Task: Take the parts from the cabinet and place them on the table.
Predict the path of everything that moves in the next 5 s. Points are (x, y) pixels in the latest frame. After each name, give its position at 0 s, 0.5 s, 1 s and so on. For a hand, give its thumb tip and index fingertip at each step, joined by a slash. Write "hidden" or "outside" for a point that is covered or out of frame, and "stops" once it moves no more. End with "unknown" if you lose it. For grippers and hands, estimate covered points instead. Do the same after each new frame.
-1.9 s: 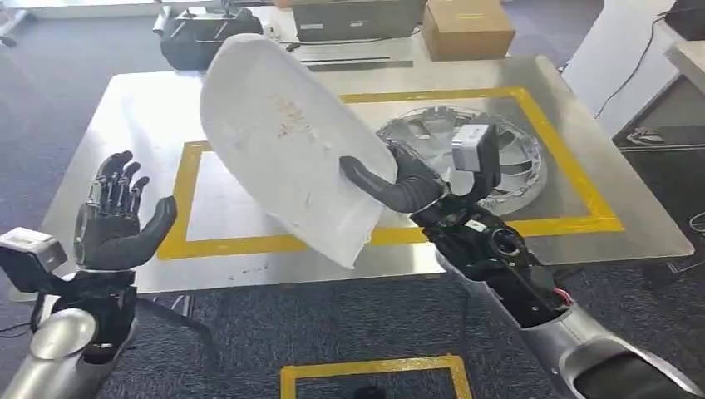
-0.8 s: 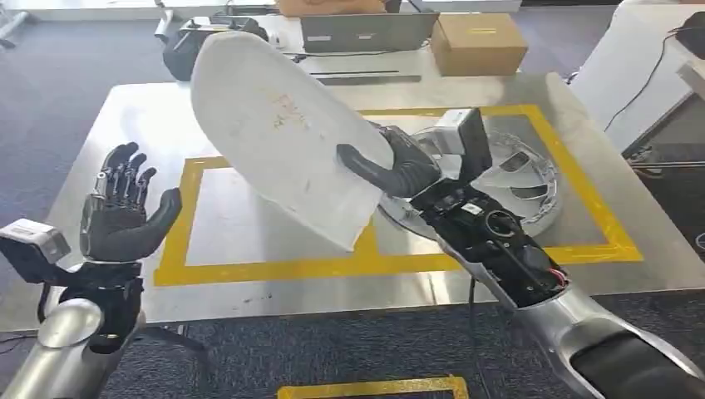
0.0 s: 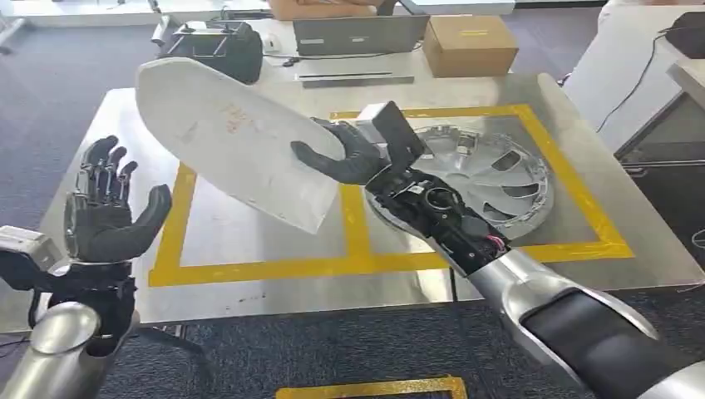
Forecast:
white curved plastic cover: (240, 143) (238, 172) (241, 201) (258, 216) (277, 212) (283, 208) (282, 198) (276, 206) (272, 211) (256, 210) (227, 202)
left robot hand: (162, 190)/(112, 141) (105, 185)/(49, 139) (63, 178)/(7, 136) (56, 170)/(0, 129) (67, 167)/(3, 121) (67, 169)/(9, 121) (52, 172)/(11, 125) (30, 183)/(24, 134) (24, 189)/(39, 145) (26, 190)/(39, 147) (18, 195)/(30, 151)
right robot hand: (295, 147)/(313, 120) (286, 168)/(294, 144) (282, 190)/(282, 166) (287, 203)/(289, 177) (290, 200)/(303, 168) (291, 185)/(301, 150) (295, 151)/(293, 132) (348, 156)/(317, 139) (414, 154)/(359, 134) (436, 152)/(364, 126) (435, 149)/(360, 123)

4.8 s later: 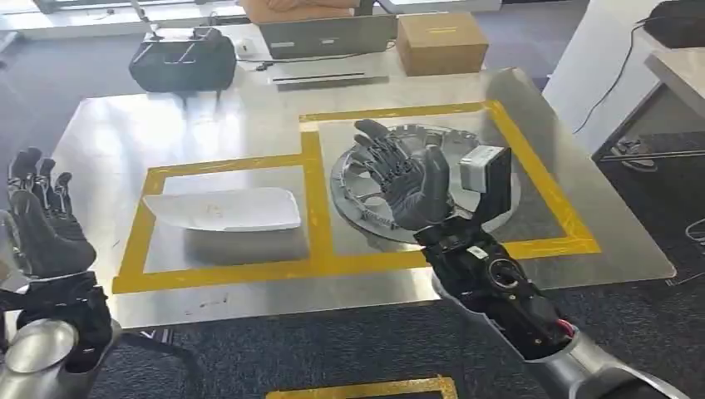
white curved plastic cover: (226, 209) (228, 190) (230, 170) (248, 148) (236, 131) (256, 112) (263, 95) (264, 78) (249, 61) (256, 51) (247, 48)
left robot hand: (20, 195)/(32, 152) (15, 194)/(27, 149) (10, 193)/(23, 147) (17, 190)/(32, 143) (17, 196)/(33, 147) (33, 191)/(47, 141) (43, 188)/(56, 138) (49, 186)/(62, 138) (38, 190)/(52, 142) (34, 192)/(48, 146) (30, 197)/(43, 151)
right robot hand: (433, 149)/(359, 123) (439, 150)/(361, 122) (445, 151)/(364, 120) (462, 158)/(380, 125) (461, 157)/(379, 125) (473, 163)/(390, 128) (483, 165)/(400, 130) (491, 166)/(408, 131) (480, 159)/(395, 125) (470, 155)/(385, 123) (453, 157)/(372, 128)

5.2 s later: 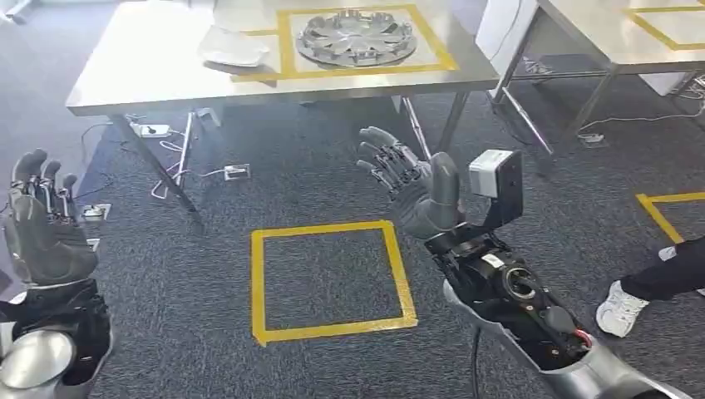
white curved plastic cover: (232, 47) (195, 51) (158, 55) (121, 60) (59, 75) (9, 88) hidden hidden hidden hidden hidden
left robot hand: (24, 201)/(39, 153) (29, 202)/(43, 154) (35, 203)/(47, 155) (40, 204)/(52, 157) (29, 203)/(42, 155) (19, 202)/(33, 154) (14, 205)/(28, 155) (14, 203)/(27, 153) (8, 206)/(20, 156) (10, 205)/(22, 155) (16, 200)/(30, 152)
right robot hand: (443, 158)/(362, 131) (442, 161)/(362, 135) (441, 164)/(362, 139) (439, 168)/(362, 143) (433, 164)/(356, 141) (428, 162)/(351, 139) (425, 162)/(349, 139) (425, 169)/(350, 145) (416, 169)/(345, 145) stops

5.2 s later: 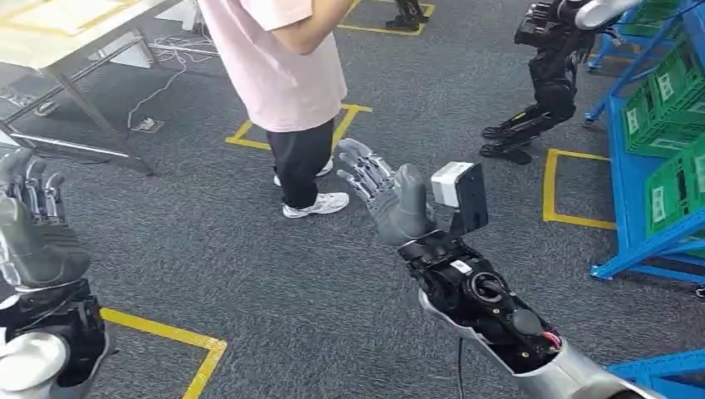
left robot hand: (7, 202)/(22, 153) (37, 190)/(52, 141) (12, 199)/(30, 150) (37, 194)/(53, 145) (41, 194)/(57, 145) (41, 195)/(56, 146) (24, 203)/(38, 155) (32, 198)/(45, 152) (18, 201)/(30, 155) (27, 198)/(40, 151) (19, 195)/(33, 147)
right robot hand: (409, 169)/(342, 143) (434, 168)/(368, 140) (412, 165)/(346, 141) (433, 169)/(367, 142) (437, 172)/(370, 143) (436, 174)/(369, 144) (417, 172)/(352, 145) (427, 174)/(360, 145) (416, 172)/(349, 145) stops

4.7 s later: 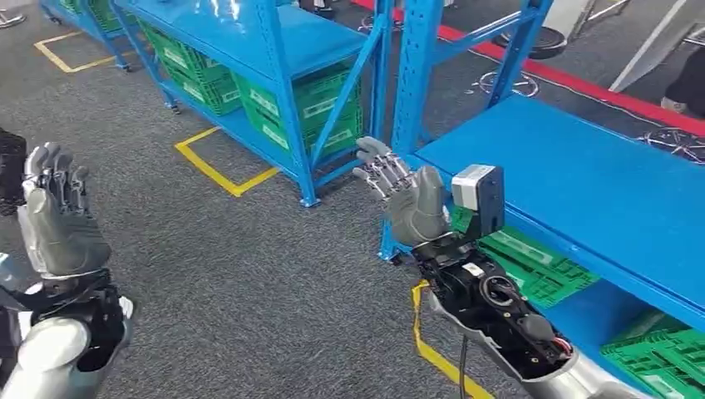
left robot hand: (37, 194)/(51, 147) (7, 196)/(21, 148) (16, 196)/(31, 147) (26, 195)/(41, 147) (34, 195)/(49, 147) (38, 194)/(52, 147) (39, 194)/(53, 147) (25, 196)/(40, 149) (21, 197)/(37, 150) (25, 197)/(41, 150) (29, 197)/(45, 151)
right robot hand: (428, 171)/(361, 141) (411, 168)/(346, 141) (417, 170)/(351, 142) (423, 172)/(357, 144) (427, 173)/(361, 144) (430, 173)/(363, 144) (430, 173)/(363, 143) (420, 171)/(354, 142) (418, 170)/(353, 143) (421, 170)/(357, 145) (423, 170)/(362, 147)

